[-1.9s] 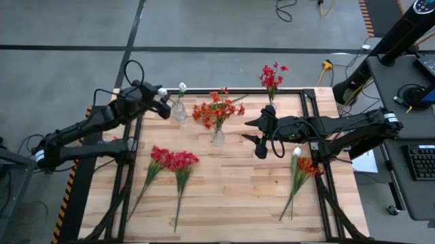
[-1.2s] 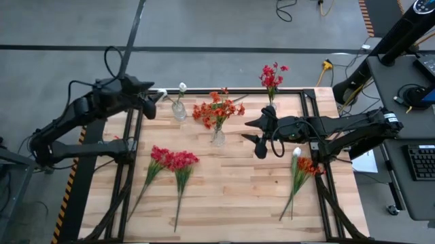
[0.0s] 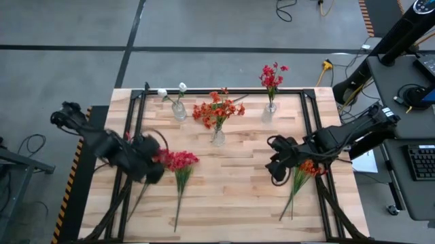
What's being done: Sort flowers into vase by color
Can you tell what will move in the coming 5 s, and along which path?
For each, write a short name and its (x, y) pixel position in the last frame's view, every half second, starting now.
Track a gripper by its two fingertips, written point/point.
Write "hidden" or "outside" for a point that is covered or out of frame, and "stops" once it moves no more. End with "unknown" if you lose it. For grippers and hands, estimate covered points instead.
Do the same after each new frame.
dark pink flower bunch: (182, 178) (182, 178) (182, 178) (184, 177) (186, 177) (188, 176) (189, 168) (188, 160) (180, 159) (181, 156) (184, 154)
dark pink flower bunch: (154, 171) (154, 171) (154, 171) (154, 171) (156, 171) (159, 168) (163, 168) (173, 166) (178, 164) (178, 162) (182, 169)
robot's left gripper: (161, 156)/(168, 165) (170, 181)/(179, 190) (175, 189)/(184, 197) (179, 192)/(184, 196) (181, 193)/(183, 194) (176, 192)/(176, 193) (178, 184)/(178, 184) (176, 180)/(176, 180) (164, 176)/(164, 176) stops

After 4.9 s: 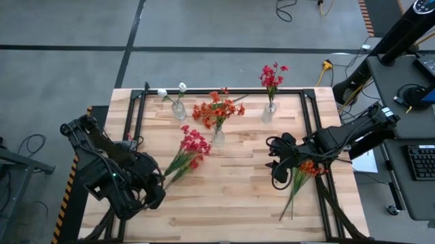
dark pink flower bunch: (184, 155) (184, 153) (185, 152) (187, 151) (187, 151) (190, 155) (195, 162) (196, 163) (196, 158) stops
robot's left gripper: (164, 177)/(164, 177) (164, 176)/(164, 176) (166, 174)/(166, 174) (167, 172)/(167, 172) (168, 173)/(168, 173) (169, 175)/(169, 175) (177, 182)/(177, 182) (179, 180)/(179, 180) (179, 175)/(179, 175) stops
robot's right gripper: (266, 165)/(269, 156) (250, 177)/(251, 167) (215, 177)/(217, 167) (192, 174)/(195, 165) (179, 174)/(182, 166) (181, 169)/(182, 167) (182, 171)/(183, 171) (183, 174)/(183, 173) (184, 176)/(184, 175) (184, 176)/(185, 173) (186, 180)/(189, 168)

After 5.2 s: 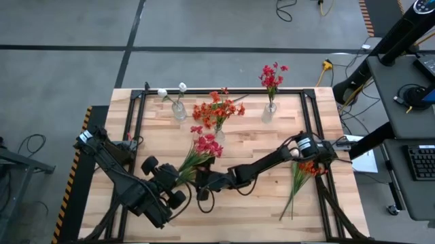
dark pink flower bunch: (197, 157) (213, 170) (228, 183) (240, 197) (236, 193) (226, 177) (229, 176) (231, 175) (233, 168) (245, 158) (257, 144)
robot's left gripper: (177, 172)/(177, 172) (184, 165)/(184, 165) (203, 182)/(203, 182) (215, 188)/(215, 188) (213, 185)/(213, 185) (208, 177)/(208, 177) (215, 178)/(215, 178) (217, 177)/(217, 177) (216, 172)/(217, 176) (215, 171)/(216, 180) (210, 170)/(211, 180)
robot's right gripper: (188, 181)/(191, 167) (209, 175)/(212, 161) (227, 181)/(229, 166) (230, 182)/(231, 167) (230, 185)/(232, 169) (221, 181)/(224, 165) (213, 181)/(214, 165) (213, 179)/(214, 167) (213, 175)/(214, 170) (216, 172)/(216, 170) (249, 142)/(250, 140)

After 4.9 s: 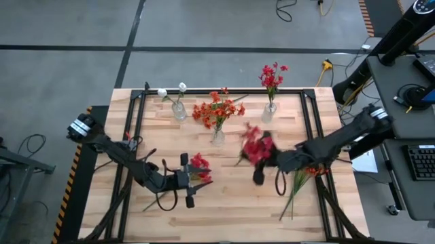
dark pink flower bunch: (254, 150) (271, 120) (287, 90) (286, 81) (283, 79) (280, 80) (277, 82) (275, 84) (274, 86) (274, 88) (273, 90)
robot's left gripper: (211, 171)/(212, 181) (201, 160)/(202, 170) (194, 154)/(196, 164) stops
robot's right gripper: (240, 153)/(241, 152) (270, 108)/(271, 107) (283, 91)/(285, 90) (276, 88)/(277, 87) (275, 84)/(276, 83) (273, 87)/(274, 86) (271, 89)/(272, 88) (269, 93)/(271, 91) (270, 93)/(271, 92) (269, 95)/(272, 92) (271, 99)/(278, 94)

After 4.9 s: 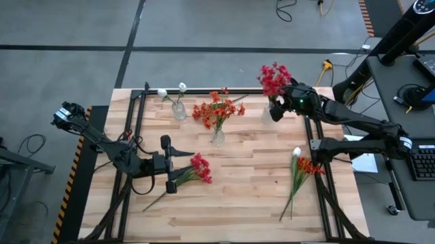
white tulip: (294, 172) (294, 172) (294, 172) (294, 172) (294, 172) (294, 172) (294, 173) (293, 173) (294, 173) (292, 175) (263, 168)
robot's left gripper: (195, 155)/(196, 165) (195, 155)/(196, 165) (195, 155)/(196, 165) (191, 151)/(192, 161) (191, 152)/(192, 161) (191, 152)/(192, 161) (191, 152)/(192, 161) (190, 151)/(192, 160) (190, 151)/(192, 160) (190, 151)/(192, 160) (193, 166)/(193, 176)
robot's right gripper: (270, 99)/(276, 93) (275, 103)/(284, 97) (280, 115)/(290, 111) (281, 146)/(290, 142) (284, 169)/(294, 163) (288, 173)/(299, 168) (293, 172)/(301, 168) (290, 171)/(295, 169) (292, 171)/(293, 170) (291, 171)/(291, 170) (260, 169)/(260, 169)

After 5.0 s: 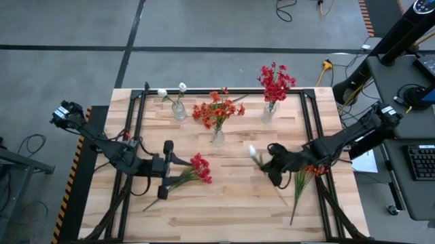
white tulip: (263, 168) (249, 174) (235, 180) (215, 182) (211, 178) (206, 168) (169, 120) (159, 85) (154, 65) (159, 67) (164, 69)
robot's left gripper: (193, 166)/(193, 176) (208, 176)/(208, 186) (219, 178)/(219, 188) (220, 177)/(219, 187) (220, 180)/(219, 181) (214, 171)/(214, 171) (182, 122)/(182, 122) (160, 78)/(160, 78) (164, 53)/(164, 53) (174, 60)/(174, 60) (172, 72)/(172, 72)
robot's right gripper: (260, 169)/(260, 169) (238, 173)/(238, 173) (226, 181)/(226, 181) (210, 180)/(210, 180) (211, 180)/(210, 176) (223, 176)/(222, 164) (224, 172)/(224, 161) stops

